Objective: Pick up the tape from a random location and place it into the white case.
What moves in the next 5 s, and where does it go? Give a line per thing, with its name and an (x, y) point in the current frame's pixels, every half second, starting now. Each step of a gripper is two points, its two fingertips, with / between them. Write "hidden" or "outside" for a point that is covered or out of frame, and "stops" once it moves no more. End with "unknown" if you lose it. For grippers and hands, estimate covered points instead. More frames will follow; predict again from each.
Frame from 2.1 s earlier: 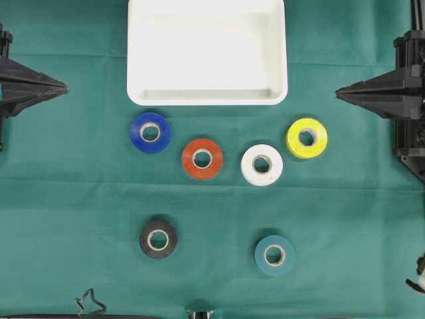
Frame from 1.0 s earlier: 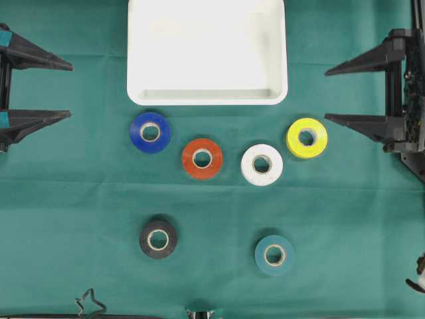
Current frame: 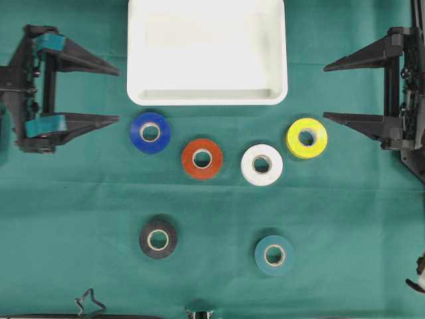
robot's left gripper: (120, 68)/(117, 128) (138, 72)/(135, 131) (141, 85)/(139, 139) (135, 90)/(134, 142) (135, 90)/(134, 142) (136, 90)/(135, 142) (145, 108)/(143, 156) (147, 119)/(144, 164) (149, 125)/(147, 167) (149, 129)/(147, 166) (144, 141)/(144, 151)

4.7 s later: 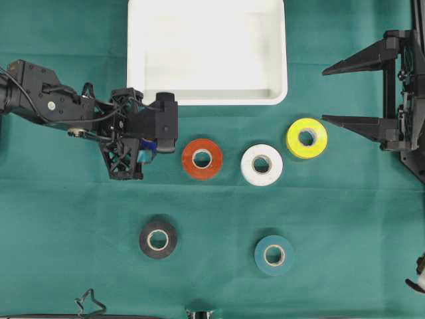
blue tape roll: (150, 133) (146, 135) (139, 133) (128, 123) (123, 117) (123, 116) (122, 115) (115, 67) (109, 16) (136, 13) (184, 12)
robot's left gripper: (147, 138)/(146, 155) (143, 142)/(142, 152) (139, 145)/(138, 156) (129, 132)/(128, 145) (119, 125)/(118, 139) (119, 125)/(118, 139) (119, 125)/(118, 139) (116, 67)/(118, 80) (109, 29)/(112, 41) (142, 23)/(145, 35) (199, 20)/(201, 33)

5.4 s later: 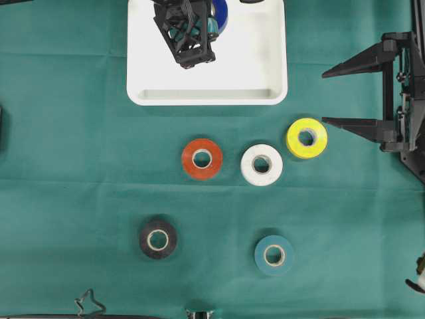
blue tape roll: (204, 13) (203, 14) (200, 21) (193, 35) (195, 45) (198, 48) (199, 50) (199, 51) (199, 51) (199, 51) hidden
robot's left gripper: (209, 24)/(211, 36) (208, 24)/(210, 37) (207, 25)/(209, 38) (197, 47)/(199, 58) (200, 55)/(202, 65) (203, 55)/(205, 65) (203, 40)/(209, 79) (202, 38)/(207, 80) (203, 17)/(209, 65) (201, 6)/(207, 57) (206, 66)/(203, 118)

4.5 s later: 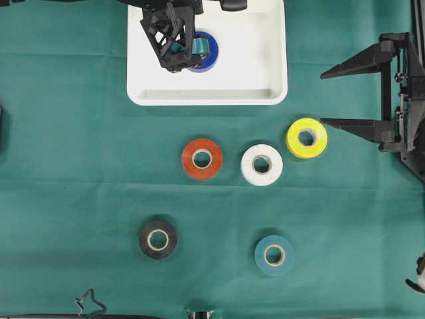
robot's left gripper: (201, 6)/(207, 57) (206, 66)/(203, 118) (149, 49)/(147, 104) (83, 46)/(84, 104) (71, 61)/(72, 115) stops
robot's right gripper: (324, 126)/(323, 71) (324, 125)/(323, 70) (325, 124)/(324, 69) (325, 124)/(325, 69) (325, 125)/(325, 69) (326, 137)/(323, 81) (328, 148)/(322, 93) (299, 156)/(293, 100) (229, 174)/(221, 118) (198, 178)/(191, 122) (200, 181)/(193, 126)

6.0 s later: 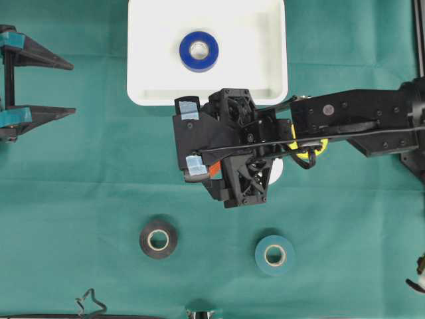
red tape roll: (202, 159) (202, 159) (202, 159) (202, 159) (202, 159) (202, 159) (202, 158) (202, 158) (203, 154) (201, 145) (203, 134)
robot's right gripper: (204, 188)/(201, 136) (204, 188)/(201, 136) (204, 188)/(201, 136) (202, 191)/(201, 143) (203, 193)/(203, 149) (201, 195)/(201, 152) (201, 195)/(201, 155) (200, 181)/(200, 166) (201, 180)/(201, 164) (200, 173)/(200, 155) (205, 163)/(205, 143)

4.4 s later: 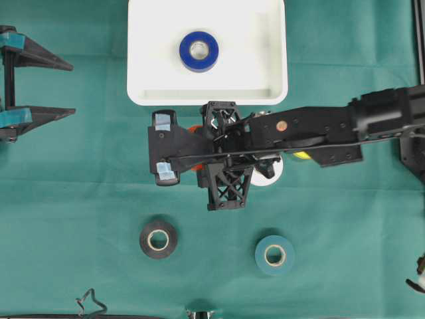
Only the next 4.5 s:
red tape roll: (201, 148) (203, 135) (205, 128) (205, 127) (205, 126) (204, 102) (210, 42) (223, 0) (244, 2) (267, 3)
robot's right gripper: (200, 174)/(200, 157) (204, 165)/(205, 145) (204, 158)/(205, 138) (205, 157)/(206, 137) (205, 157)/(205, 137) (203, 144)/(204, 124) (203, 65)/(207, 46) (206, 14)/outside (233, 19)/(240, 2) (253, 21)/(260, 4)

